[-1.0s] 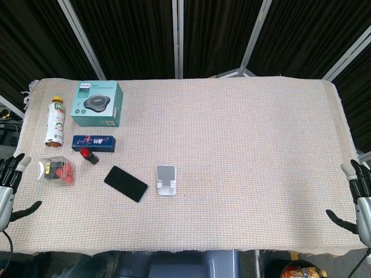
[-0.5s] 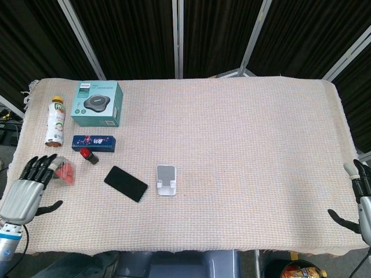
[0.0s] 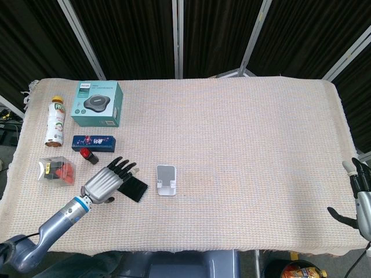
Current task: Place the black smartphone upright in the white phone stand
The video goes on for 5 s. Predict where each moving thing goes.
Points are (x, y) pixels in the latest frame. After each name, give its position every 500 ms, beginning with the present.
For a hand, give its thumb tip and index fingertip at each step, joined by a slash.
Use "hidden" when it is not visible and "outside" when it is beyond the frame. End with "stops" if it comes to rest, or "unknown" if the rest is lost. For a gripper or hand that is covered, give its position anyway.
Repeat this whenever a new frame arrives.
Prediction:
black smartphone: (126, 184) (126, 184) (125, 183) (126, 167) (144, 159) (157, 163) (163, 166) stops
left robot hand: (114, 199)/(138, 169) (122, 197)/(141, 176) (122, 196)/(138, 177) (121, 179)/(142, 170) (136, 167)/(160, 170) (147, 168)/(171, 175) (152, 170)/(176, 177) (153, 170)/(182, 174) (153, 169)/(193, 181) (161, 149)/(174, 138) (65, 188)/(64, 145)
right robot hand: (328, 208)/(344, 162) (332, 207)/(349, 162) (332, 208)/(349, 163) (332, 209)/(349, 163) (335, 209)/(353, 163) (339, 209)/(359, 162) (341, 208)/(362, 162) (340, 208)/(362, 162) (340, 209)/(361, 162) (339, 211)/(359, 164) (333, 211)/(351, 165)

